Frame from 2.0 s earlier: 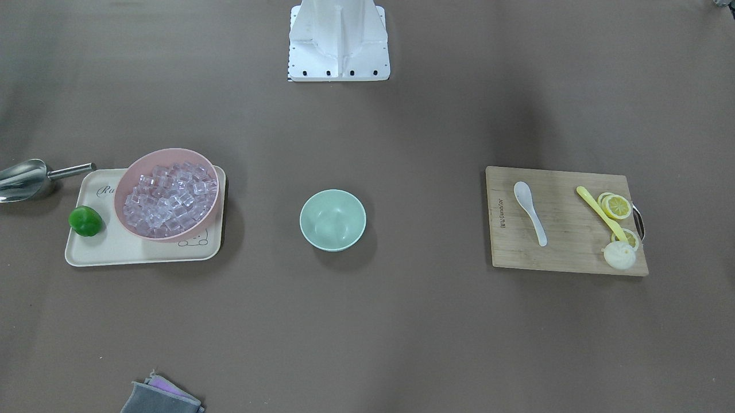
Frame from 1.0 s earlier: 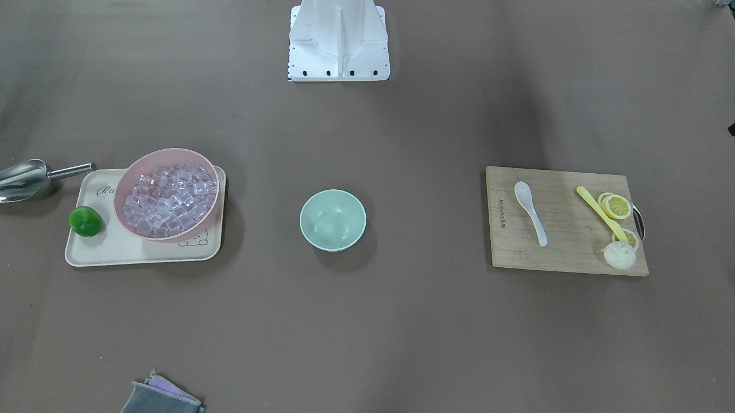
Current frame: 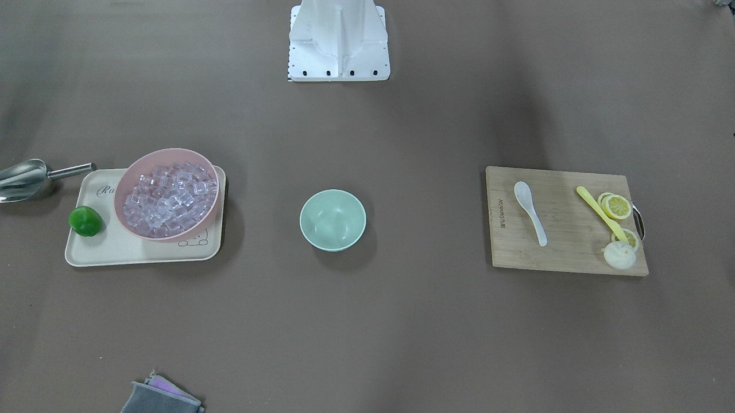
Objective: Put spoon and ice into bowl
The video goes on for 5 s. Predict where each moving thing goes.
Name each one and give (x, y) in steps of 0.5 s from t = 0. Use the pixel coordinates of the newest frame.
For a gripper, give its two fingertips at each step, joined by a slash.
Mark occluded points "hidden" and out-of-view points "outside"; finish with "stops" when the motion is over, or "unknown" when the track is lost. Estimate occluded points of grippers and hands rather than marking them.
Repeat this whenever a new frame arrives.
white spoon: (529, 210) (529, 210) (529, 210) (529, 210) (529, 210) (529, 211) (529, 211) (475, 207) (410, 202) (360, 203) (340, 218)
robot's left gripper: outside outside/(729, 141) (717, 166)/(681, 157) (650, 188)/(615, 180) (586, 210)/(557, 208) (551, 220)/(525, 221) (540, 222)/(523, 223) (515, 222)/(512, 222) (431, 213)/(428, 213) (353, 211)/(350, 211) (318, 234)/(315, 234)
robot's right gripper: outside outside outside outside outside (38, 186)/outside (49, 186)/(3, 201) (62, 187)/(16, 201) (107, 184)/(62, 196) (163, 177)/(120, 187) (180, 179)/(140, 187)

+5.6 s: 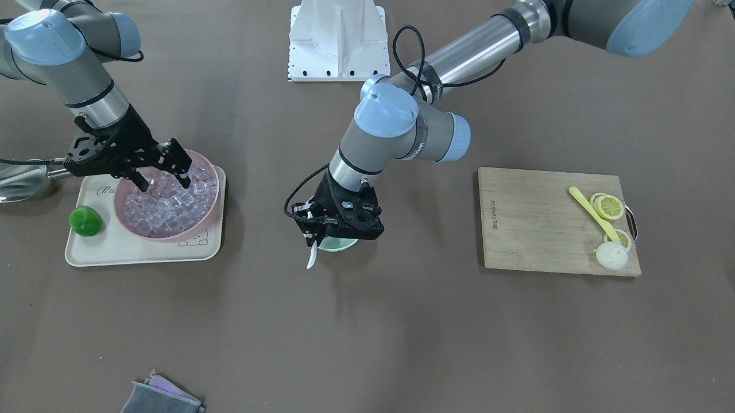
white spoon: (316, 235) (323, 234) stops
clear ice cube: (172, 203) (172, 203) (172, 203) (171, 203) (171, 204) (187, 203) (256, 197) (310, 202) (321, 214) (325, 219) (325, 219)
robot's left gripper: (312, 244)/(309, 244) (325, 242)/(292, 240) (331, 238)/(288, 233) (333, 237)/(290, 233) (333, 238)/(290, 234) (343, 238)/(298, 232) (475, 229)/(436, 219) (511, 228)/(472, 218) (534, 233)/(496, 226) (658, 236)/(617, 230) (730, 184)/(692, 176)
robot's right gripper: (186, 187)/(147, 191) (188, 195)/(154, 196) (186, 204)/(157, 204) (187, 210)/(161, 209) (182, 210)/(169, 210) (178, 207)/(164, 207) (247, 201)/(233, 202) (323, 208)/(309, 208) (325, 208)/(286, 207) (190, 214)/(143, 216) outside

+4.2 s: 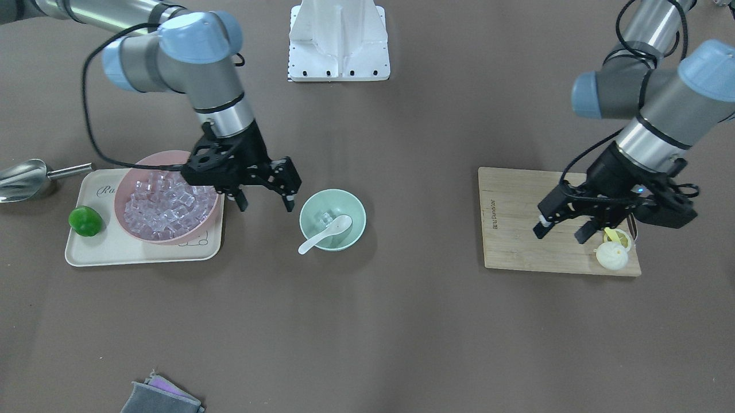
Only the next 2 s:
robot's left gripper: (576, 241)/(537, 236) (700, 221)/(659, 214) outside/(704, 157) outside/(726, 149) outside/(725, 147)
robot's right gripper: (292, 211)/(249, 211) (102, 200)/(52, 204) outside outside outside

